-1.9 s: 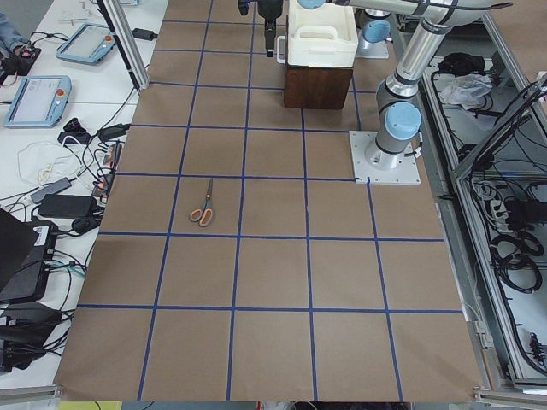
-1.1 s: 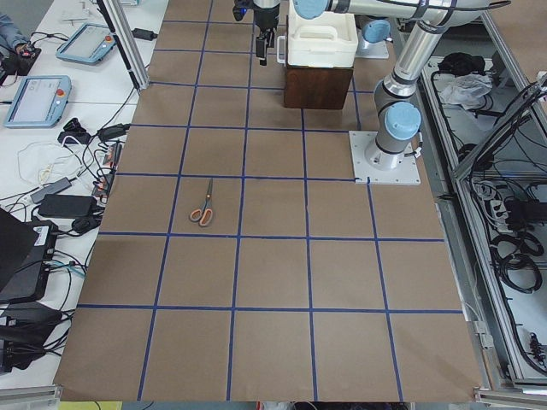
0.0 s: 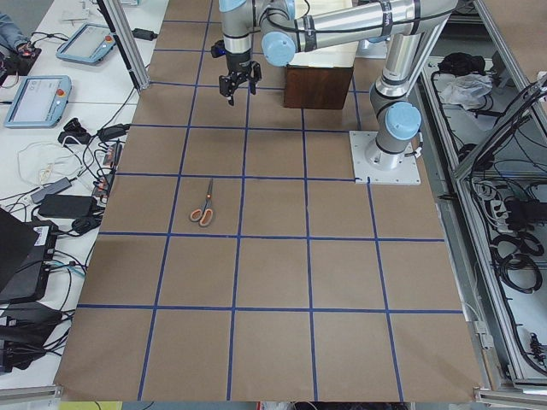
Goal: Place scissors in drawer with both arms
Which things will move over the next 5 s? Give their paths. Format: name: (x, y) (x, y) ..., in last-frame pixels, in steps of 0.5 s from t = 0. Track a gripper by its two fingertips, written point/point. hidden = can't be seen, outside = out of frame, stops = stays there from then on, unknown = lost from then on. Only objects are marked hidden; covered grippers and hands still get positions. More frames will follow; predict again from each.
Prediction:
orange-handled scissors: (204, 207) (204, 207) (204, 207) (204, 207) (204, 207) (204, 207) (203, 208) (202, 210) (201, 209) (198, 204) (198, 189)
robot's left gripper: (230, 114)/(251, 104) (214, 156)/(238, 149) (204, 187)/(228, 190) (197, 198)/(220, 203) (197, 202)/(221, 204) (199, 203)/(220, 205) (200, 205)/(217, 207) (201, 207)/(211, 208) (200, 206)/(208, 207) (196, 199)/(205, 200) (194, 176)/(203, 178)
robot's right gripper: (241, 1)/outside (246, 29)/(265, 23) (252, 46)/(271, 40) (259, 53)/(278, 45) (261, 55)/(279, 47) (264, 56)/(282, 47) (264, 58)/(282, 49) (264, 59)/(282, 51) (264, 61)/(282, 52) (260, 63)/(278, 55) (253, 62)/(271, 54)

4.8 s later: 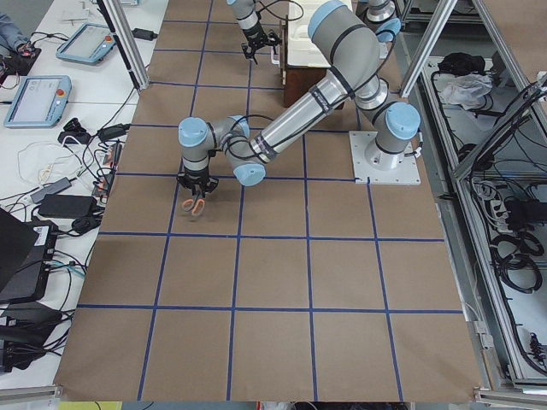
orange-handled scissors: (197, 197) (200, 170) (204, 144) (211, 116) (228, 85) (238, 70) (243, 66) (252, 61) (260, 56) stops
wooden drawer with white handle: (302, 56) (297, 56) (292, 56) (287, 56) (282, 56) (277, 56) (274, 56) (269, 56) (265, 56) stops
robot's left gripper: (194, 184)/(203, 186) (196, 156)/(205, 158) (200, 140)/(209, 141) (209, 114)/(218, 116) (226, 82)/(236, 84) (237, 68)/(246, 70) (242, 61)/(251, 62) (254, 54)/(263, 55) stops
robot's right gripper: (255, 62)/(273, 54) (250, 60)/(268, 53) (245, 60)/(264, 52) (241, 61)/(259, 53) (236, 60)/(255, 52) (232, 60)/(250, 53) (229, 60)/(247, 52) (225, 60)/(243, 53) (222, 60)/(240, 52) stops

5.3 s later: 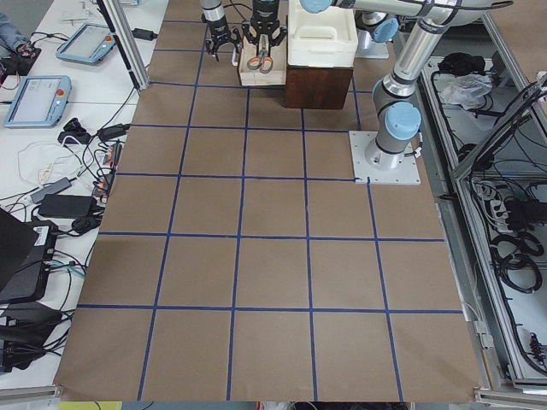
orange-handled scissors: (262, 57) (262, 57) (261, 52) (259, 47) (259, 44) (258, 43) (257, 47) (261, 53) (265, 59) (267, 61) (268, 62)
robot's left gripper: (258, 55)/(268, 56) (258, 56)/(268, 57) (258, 54)/(267, 55) (255, 44)/(264, 45) (256, 40)/(264, 40) (254, 43)/(261, 43) (254, 46)/(262, 47) (260, 53)/(267, 53) (263, 58)/(270, 58) (266, 60)/(273, 60) (265, 60)/(274, 60)
robot's right gripper: (219, 61)/(237, 54) (220, 47)/(237, 39) (221, 18)/(234, 7) outside outside outside outside outside outside stops

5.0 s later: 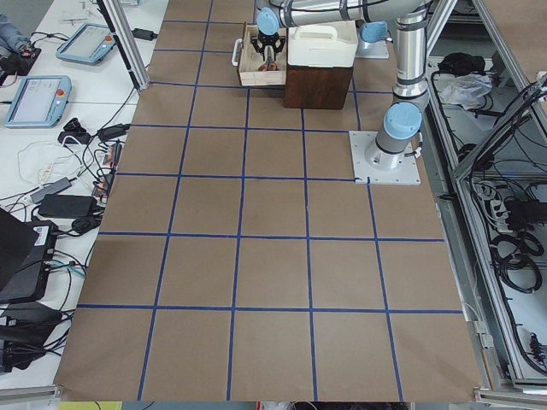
robot's left gripper: (265, 60)/(274, 60) (258, 55)/(273, 56) (248, 43)/(264, 45) (248, 37)/(265, 37) (253, 44)/(272, 39) (256, 53)/(271, 40) (265, 61)/(273, 45) (269, 71)/(273, 55) (264, 67)/(267, 49) stops

